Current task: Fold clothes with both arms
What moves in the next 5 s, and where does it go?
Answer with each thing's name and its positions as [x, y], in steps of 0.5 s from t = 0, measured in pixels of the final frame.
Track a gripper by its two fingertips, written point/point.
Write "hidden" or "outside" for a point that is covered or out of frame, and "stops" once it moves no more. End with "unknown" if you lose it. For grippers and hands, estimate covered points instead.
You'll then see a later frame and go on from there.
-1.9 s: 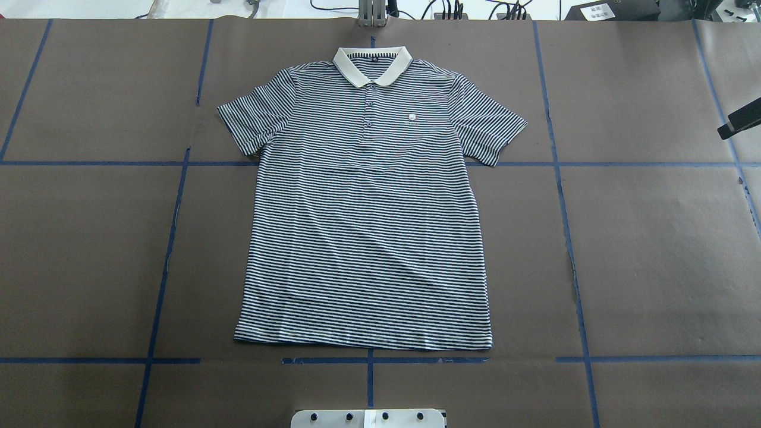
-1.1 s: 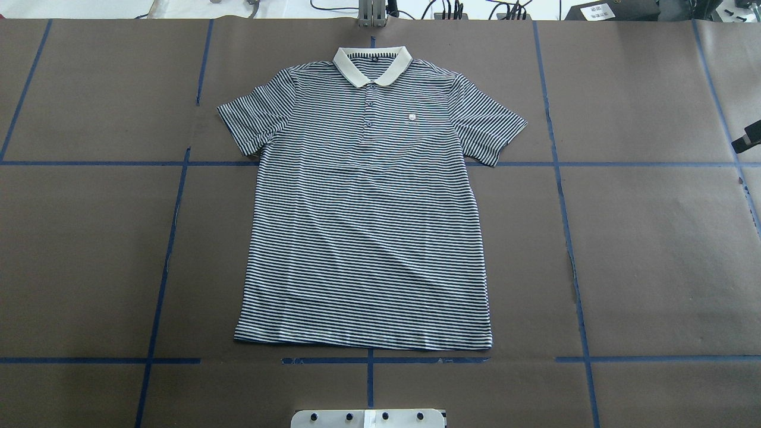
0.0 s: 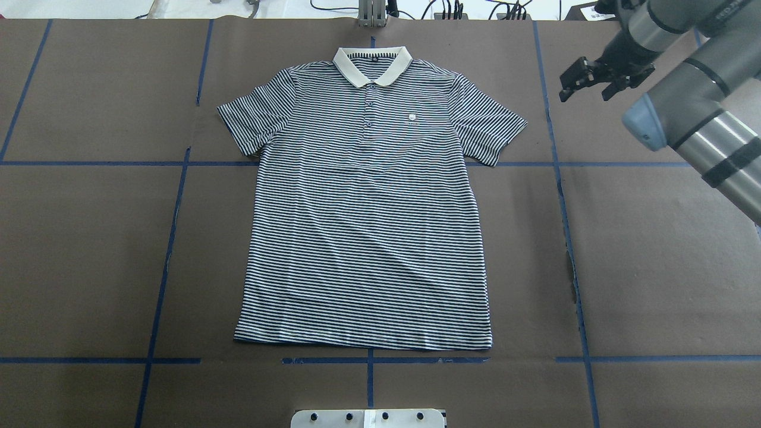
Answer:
robot's left gripper: outside outside outside outside outside outside outside outside [65, 97]/[103, 104] [162, 90]/[200, 89] [201, 90]/[230, 90]
robot's right gripper: [542, 90]/[581, 93] [508, 101]/[543, 111] [504, 113]/[536, 123] [509, 119]/[530, 126] [511, 118]/[511, 118] [467, 107]/[467, 107] [421, 97]/[421, 97] [402, 80]/[411, 84] [399, 19]/[436, 42] [476, 21]/[515, 44] [511, 52]/[550, 73]

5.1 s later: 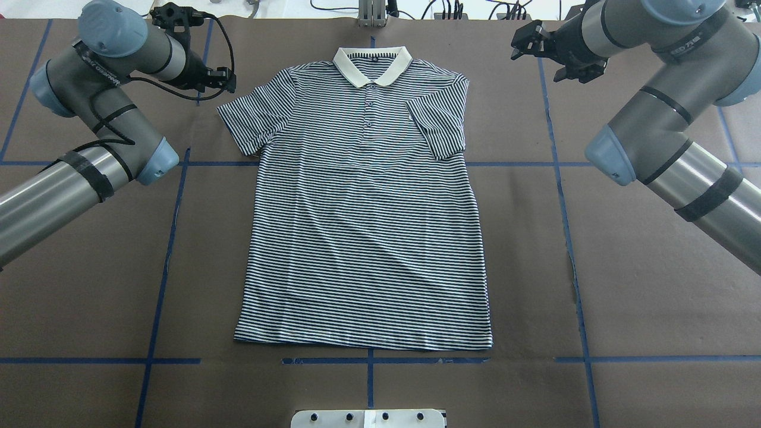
robot's left gripper: [207, 90]/[234, 91] [214, 96]/[238, 97] [216, 101]/[238, 103] [215, 107]/[234, 108] [220, 110]/[232, 111] [247, 103]/[247, 103] [297, 96]/[297, 96] [313, 94]/[313, 94] [311, 99]/[324, 97] [293, 132]/[320, 126] [282, 153]/[308, 147]
robot's right gripper: [514, 56]/[553, 76] [516, 63]/[555, 82] [513, 62]/[552, 81] [511, 63]/[550, 82] [511, 64]/[550, 83] [507, 63]/[546, 81] [503, 65]/[542, 84] [499, 69]/[538, 87] [464, 86]/[501, 108] [407, 164]/[442, 189] [416, 263]/[452, 290]

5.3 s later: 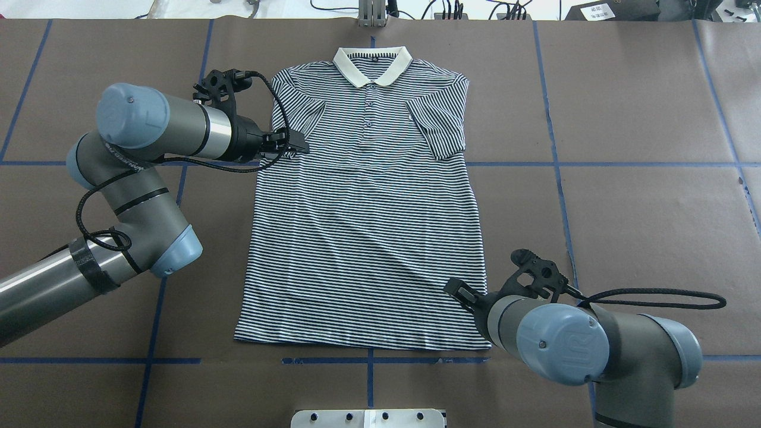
robot's left gripper: [281, 154]/[308, 148] [280, 154]/[308, 148] [279, 154]/[308, 148] [278, 154]/[308, 148] [277, 153]/[307, 147] [270, 177]/[299, 164] [258, 280]/[288, 268] [234, 330]/[263, 318] [227, 333]/[254, 322] [228, 338]/[254, 327] [230, 341]/[255, 332]
robot's right gripper: [452, 293]/[489, 320] [464, 324]/[499, 351] [464, 335]/[496, 359] [472, 337]/[494, 354] [482, 343]/[483, 343] stops

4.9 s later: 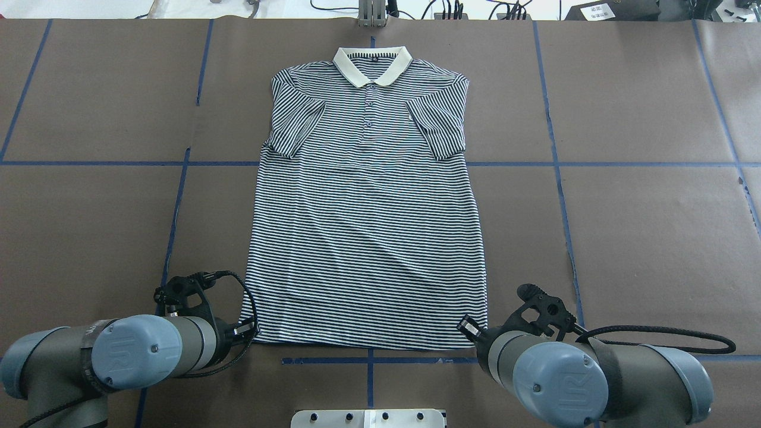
striped polo shirt: [366, 206] [366, 206] [366, 206] [367, 207] [368, 210] [369, 209] [371, 185] [368, 175] stops
robot's left gripper: [229, 340]/[255, 330] [234, 342]/[255, 334] [249, 338]/[249, 338] [255, 379]/[256, 378] [253, 392]/[253, 392] [264, 258]/[265, 258] [260, 169]/[261, 168] [248, 128]/[249, 128] [256, 117]/[256, 117] [257, 119]/[259, 118] [257, 117]/[264, 115]
robot's right gripper: [478, 341]/[479, 341] [478, 341]/[479, 341] [478, 341]/[479, 341] [493, 371]/[494, 371] [500, 366]/[501, 367] [472, 248]/[472, 249] [471, 154]/[472, 155] [470, 107]/[471, 107] [464, 105]/[465, 106] [452, 102]/[468, 112] [460, 122]/[480, 134]

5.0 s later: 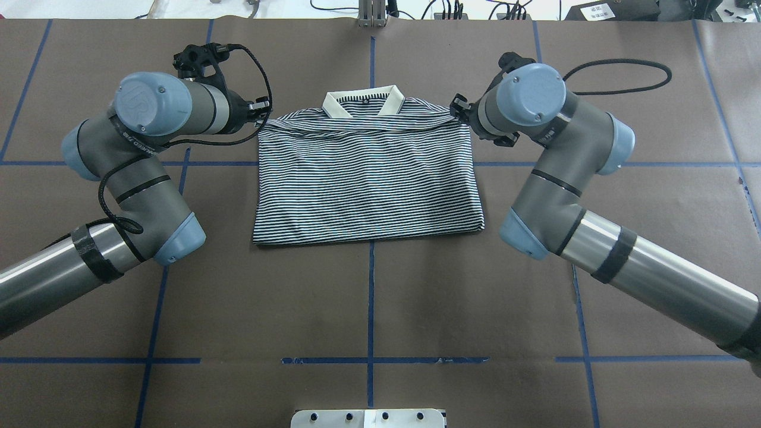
striped polo shirt: [367, 174] [367, 174] [367, 174] [370, 178] [384, 205] [399, 233] [409, 259] [419, 285] [429, 310] stops
robot's left gripper: [257, 117]/[264, 115] [252, 121]/[261, 118] [248, 123]/[257, 121] [247, 122]/[255, 120] [246, 122]/[255, 120] [249, 121]/[258, 118] [266, 115]/[272, 113] [283, 151]/[306, 145] [274, 228]/[310, 211] [278, 280]/[308, 266] [277, 296]/[306, 283]
robot's right gripper: [460, 122]/[480, 134] [467, 171]/[489, 190] [469, 205]/[491, 225] [470, 215]/[490, 233] [474, 226]/[474, 227] [492, 303]/[493, 304] outside [501, 378]/[536, 401] [512, 218]/[544, 253] [518, 191]/[550, 225] [518, 195]/[551, 228]

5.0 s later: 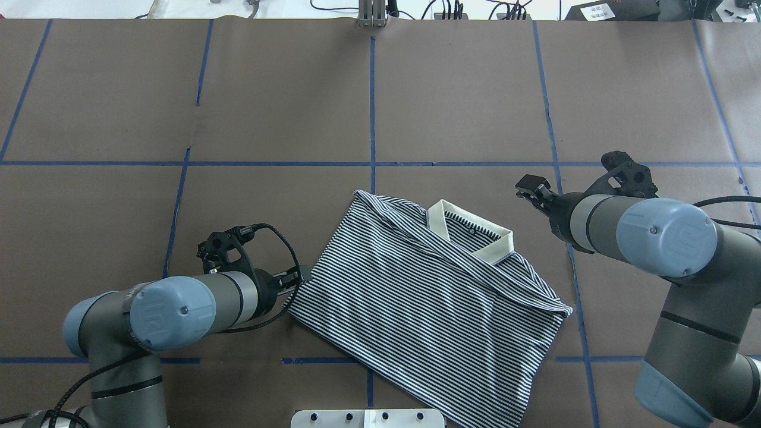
striped polo shirt: [429, 310] [429, 310] [429, 310] [429, 310] [402, 283] [369, 251] [336, 213] [326, 201] stops
robot's left gripper: [277, 296]/[306, 283] [277, 301]/[304, 290] [287, 298]/[298, 294] [287, 294]/[287, 294] [264, 244]/[264, 243] [268, 127]/[269, 127] [265, 74]/[265, 74] [251, 81]/[275, 73] [251, 93]/[275, 85] stops
robot's right gripper: [518, 195]/[551, 228] [510, 194]/[543, 228] [506, 194]/[539, 227] [505, 195]/[538, 229] [503, 196]/[536, 230] [503, 194]/[536, 228] [490, 189]/[523, 223] [413, 194]/[450, 225] [355, 244]/[402, 255] [354, 280]/[400, 278] [367, 294]/[413, 291]

